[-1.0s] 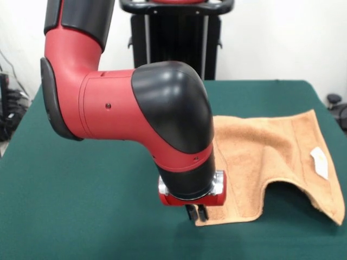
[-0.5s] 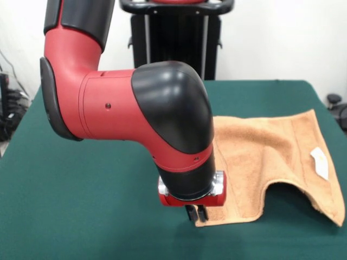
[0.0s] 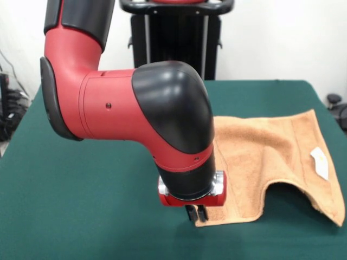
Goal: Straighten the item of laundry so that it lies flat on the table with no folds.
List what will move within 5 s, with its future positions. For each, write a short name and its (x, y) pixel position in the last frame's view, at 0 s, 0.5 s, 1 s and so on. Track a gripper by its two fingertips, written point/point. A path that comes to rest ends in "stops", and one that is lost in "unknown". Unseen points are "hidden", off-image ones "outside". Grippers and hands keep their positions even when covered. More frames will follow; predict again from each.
orange towel: (267, 164) (267, 164) (266, 165) (263, 168) (259, 170) (248, 178) (243, 181) stops
gripper: (201, 220)/(201, 220) (201, 220)/(201, 220) (199, 220)/(199, 220) (194, 220)/(194, 220) (189, 220)/(189, 220) (162, 218)/(162, 218) (135, 214)/(135, 214) (112, 210)/(112, 210) (107, 205)/(107, 205) (124, 197)/(124, 197) (127, 197)/(127, 197)

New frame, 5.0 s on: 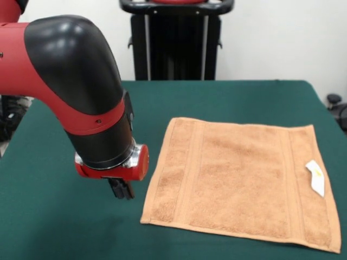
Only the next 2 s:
gripper: (127, 197)/(127, 197) (132, 197)/(132, 197) (139, 196)/(139, 196) (142, 189)/(142, 189) (143, 187)/(143, 187)

